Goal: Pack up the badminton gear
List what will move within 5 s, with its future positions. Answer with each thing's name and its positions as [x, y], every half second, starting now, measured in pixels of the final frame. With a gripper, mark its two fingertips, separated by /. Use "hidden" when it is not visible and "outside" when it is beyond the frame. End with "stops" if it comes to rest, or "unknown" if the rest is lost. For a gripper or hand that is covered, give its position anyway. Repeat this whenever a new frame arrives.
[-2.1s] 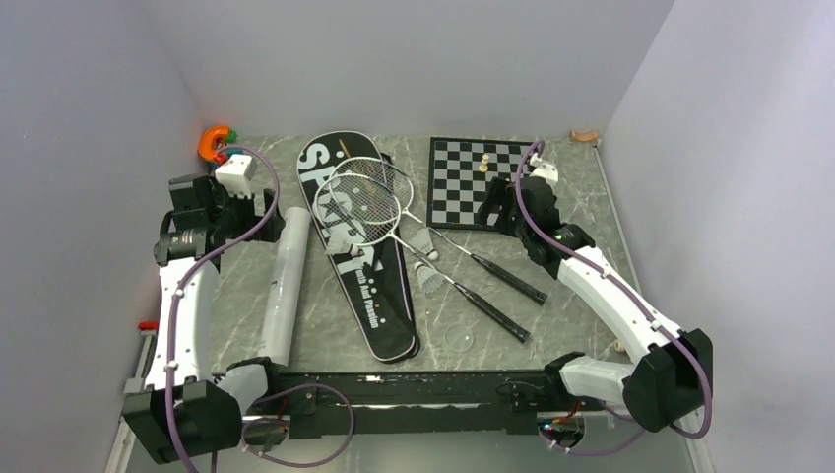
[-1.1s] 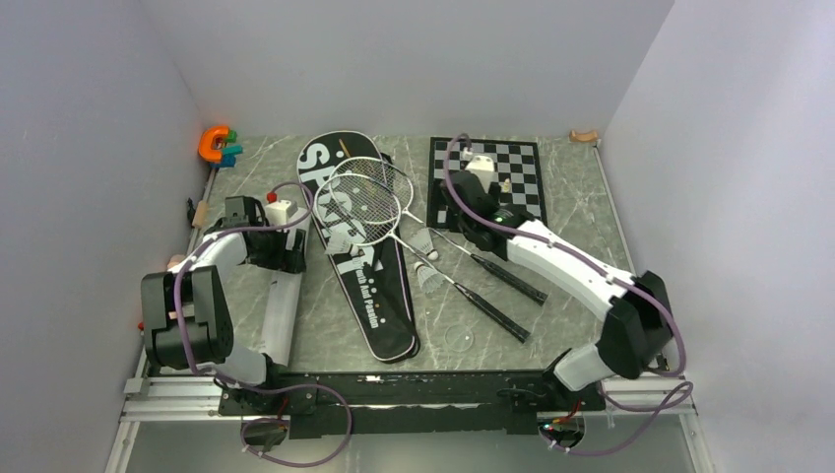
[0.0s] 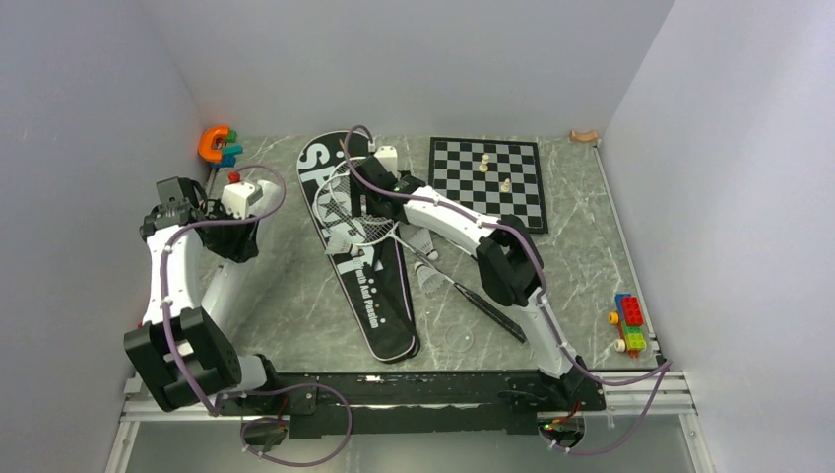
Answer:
white shuttlecock tube: [237, 265] [244, 274] [242, 281] [242, 283] [252, 287] [262, 291] [256, 286] [247, 280] [245, 278] [245, 278] [263, 287]
white shuttlecock: [339, 243] [339, 243] [339, 243] [339, 243] [339, 243] [339, 243] hidden hidden hidden hidden [342, 204]
robot's left gripper: [240, 243]/[257, 252] [249, 260]/[265, 269] [243, 270]/[259, 278] [233, 271]/[250, 279] [236, 269]/[253, 278] [270, 270]/[283, 283] [269, 269]/[282, 281] [249, 265]/[265, 274] [246, 265]/[262, 275] [247, 265]/[262, 275] [276, 266]/[288, 279]
robot's right gripper: [361, 208]/[396, 206] [354, 216]/[388, 212] [321, 224]/[356, 215] [332, 237]/[363, 227] [359, 239]/[369, 235] [385, 217]/[385, 217] [368, 218]/[400, 212] [334, 232]/[363, 223] [339, 237]/[365, 229] [357, 241]/[364, 238] [391, 227]/[391, 227]

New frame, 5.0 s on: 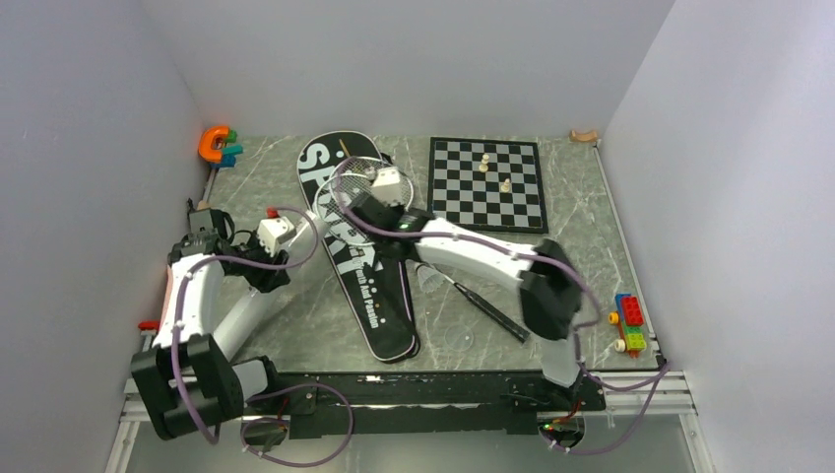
white shuttlecock tube: [265, 287] [283, 298] [288, 291] [294, 285] [295, 284] [297, 284] [299, 284] stops
white shuttlecock: [342, 204] [405, 222] [376, 229] [360, 239] hidden hidden hidden hidden hidden hidden hidden
robot's left gripper: [277, 266]/[288, 279] [298, 280]/[305, 297] [305, 273]/[309, 293] [309, 269]/[312, 290] [311, 265]/[314, 287] [314, 267]/[316, 290] [315, 267]/[318, 290] [314, 274]/[317, 296] stops
robot's right gripper: [392, 227]/[392, 227] [410, 210]/[410, 210] [376, 222]/[376, 222] [357, 235]/[361, 235] [361, 237]/[374, 234] [361, 246]/[377, 242] [375, 229]/[399, 226] [417, 248]/[449, 251] [433, 286]/[464, 284] [419, 280]/[448, 271] [419, 272]/[445, 262]

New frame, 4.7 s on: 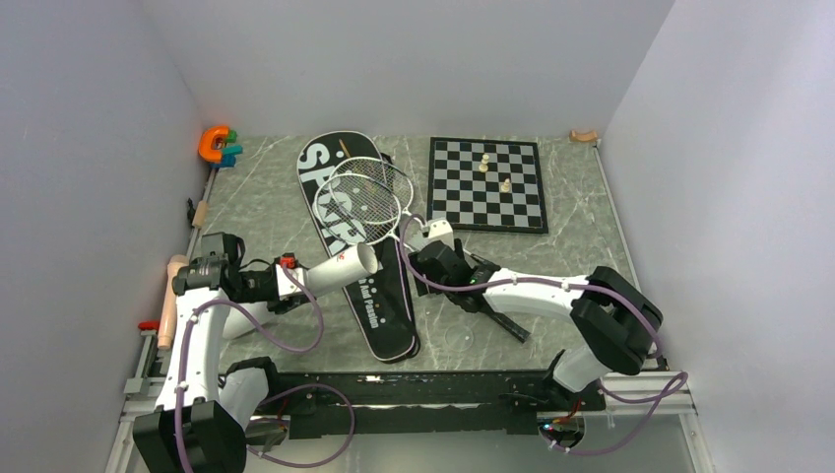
white shuttlecock: hidden hidden [428, 274] [425, 271] [423, 267] [413, 263] [395, 270] [381, 274] [373, 274] [371, 275] hidden
robot's right gripper: [420, 276]/[446, 268] [430, 270]/[456, 260] [435, 281]/[459, 271] [429, 275]/[445, 269] [433, 265]/[433, 265] [435, 247]/[435, 247] [410, 274]/[410, 274] [386, 275]/[386, 275] [376, 272]/[387, 264] [380, 274]/[393, 265] [362, 280]/[378, 270]

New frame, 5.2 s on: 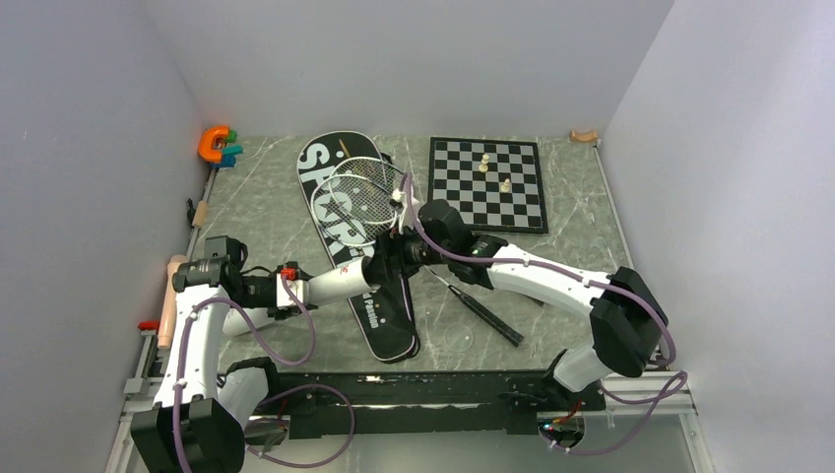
white shuttlecock: hidden [424, 243] [424, 243] [429, 250] [425, 250] [424, 234] [399, 238] [381, 243] stops
robot's right gripper: [362, 275]/[382, 265] [400, 215]/[428, 215] [419, 229]/[447, 231] [422, 234]/[443, 236] [432, 239]/[433, 239] [433, 217]/[433, 217] [408, 220]/[408, 220] [385, 222]/[385, 222] [383, 230]/[389, 230] [384, 236]/[398, 235] [373, 250]/[384, 246]

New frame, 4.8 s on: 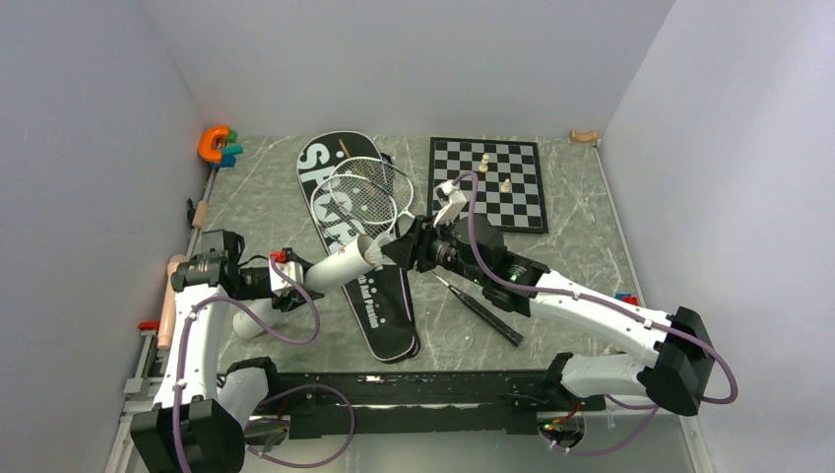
clear round tube lid: [459, 338] [459, 338] [459, 338] [459, 338] [459, 338] [459, 338] [459, 338] [459, 338] [459, 338] [445, 323] [418, 295]
robot's right gripper: [383, 247]/[394, 244] [358, 254]/[375, 247] [374, 246]/[397, 236] [373, 258]/[393, 248] [353, 261]/[375, 251] [406, 218]/[432, 210] [448, 313]/[474, 311] [463, 330]/[480, 330] [464, 333]/[472, 334] [462, 317]/[462, 317] [435, 260]/[435, 260]

